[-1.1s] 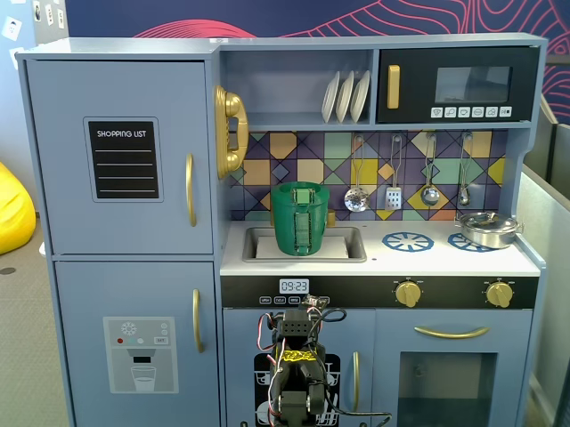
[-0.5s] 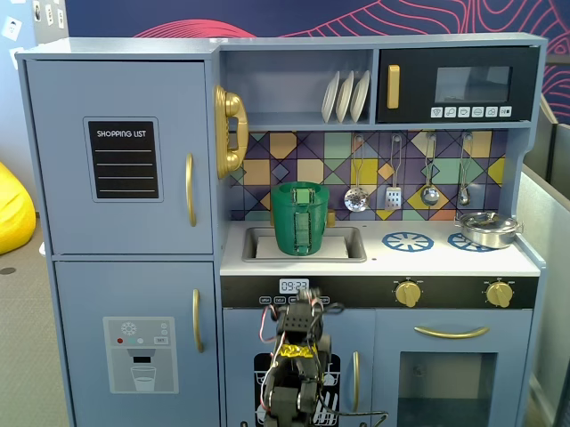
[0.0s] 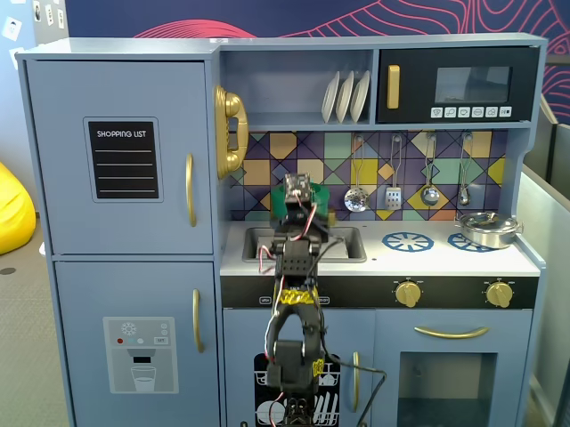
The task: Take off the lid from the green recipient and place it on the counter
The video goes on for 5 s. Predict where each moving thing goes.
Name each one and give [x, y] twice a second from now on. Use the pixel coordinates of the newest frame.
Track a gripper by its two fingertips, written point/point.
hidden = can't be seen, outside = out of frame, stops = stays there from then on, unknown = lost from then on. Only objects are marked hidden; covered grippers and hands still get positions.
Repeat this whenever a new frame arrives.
green plastic lid: [299, 193] [299, 193] [299, 193] [299, 192] [299, 191] [316, 172] [407, 199] [405, 236] [395, 248] stops
black robot gripper: [285, 219]/[311, 219] [272, 201]/[311, 201] [274, 196]/[313, 196] [284, 194]/[312, 194] [293, 193]/[311, 193] [304, 174]/[323, 175] [391, 202]/[408, 205] [393, 230]/[412, 234] [365, 240]/[385, 244] [321, 265]/[335, 268] [304, 311]/[312, 312]

